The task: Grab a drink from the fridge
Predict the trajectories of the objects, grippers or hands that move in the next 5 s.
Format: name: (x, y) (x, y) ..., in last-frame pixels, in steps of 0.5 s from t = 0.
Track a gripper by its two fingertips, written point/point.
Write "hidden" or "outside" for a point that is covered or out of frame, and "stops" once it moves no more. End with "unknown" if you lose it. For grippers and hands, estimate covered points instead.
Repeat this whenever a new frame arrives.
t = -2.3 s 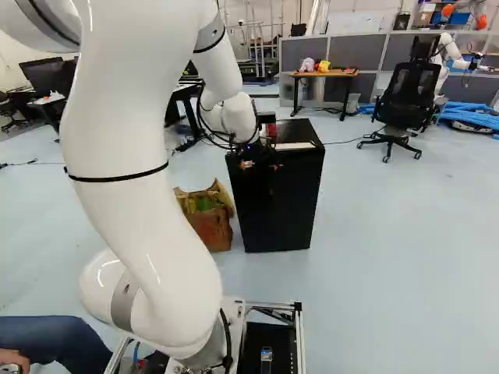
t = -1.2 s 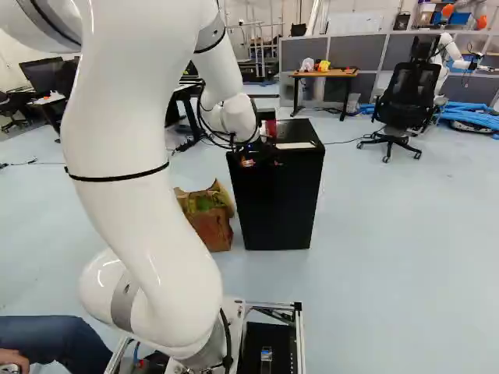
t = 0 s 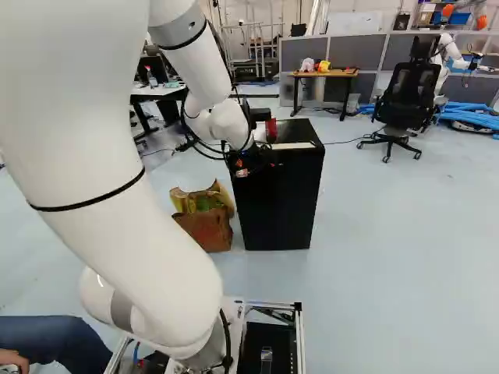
robot gripper: (245, 154)/(275, 158) (246, 145)/(277, 148) (248, 135)/(278, 137) (249, 126)/(279, 129) (251, 122)/(281, 124) (256, 119)/(286, 120) (259, 117)/(288, 118) (261, 118)/(288, 120) (261, 124)/(288, 125) (260, 126)/(287, 128) (262, 126)/(284, 127)

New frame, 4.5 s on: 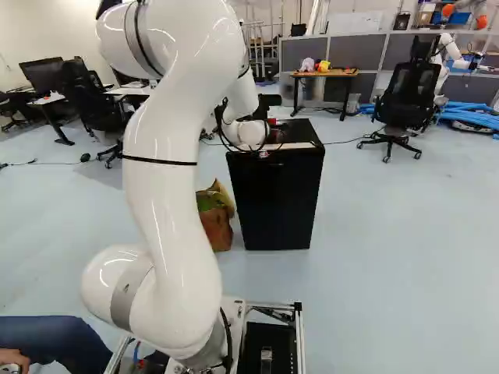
red soda can: (271, 127) (271, 127) (271, 127) (271, 124) (271, 120) (271, 116) (269, 117) (264, 120) (254, 126) (244, 136) (235, 150)
robot gripper: (260, 126)/(287, 128) (262, 126)/(284, 127) (264, 126)/(280, 126) (264, 123)/(279, 124) (264, 118)/(279, 119) (264, 114)/(279, 115) (263, 115)/(278, 115) (257, 117)/(273, 118) (247, 123)/(264, 124) (236, 133)/(254, 135) (227, 147)/(246, 150)

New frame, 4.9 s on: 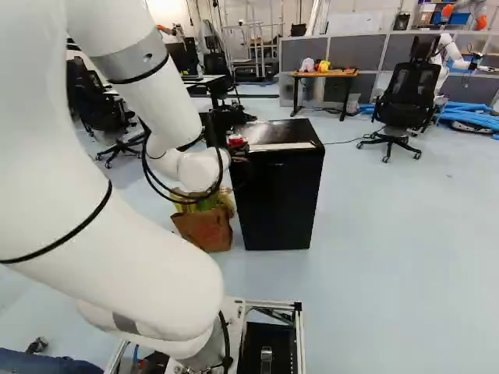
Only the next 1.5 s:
red soda can: (236, 148) (232, 160) (230, 167) (229, 168)
robot gripper: (228, 145)/(247, 147) (222, 157)/(243, 159) (220, 163)/(240, 165) (219, 164)/(240, 167)

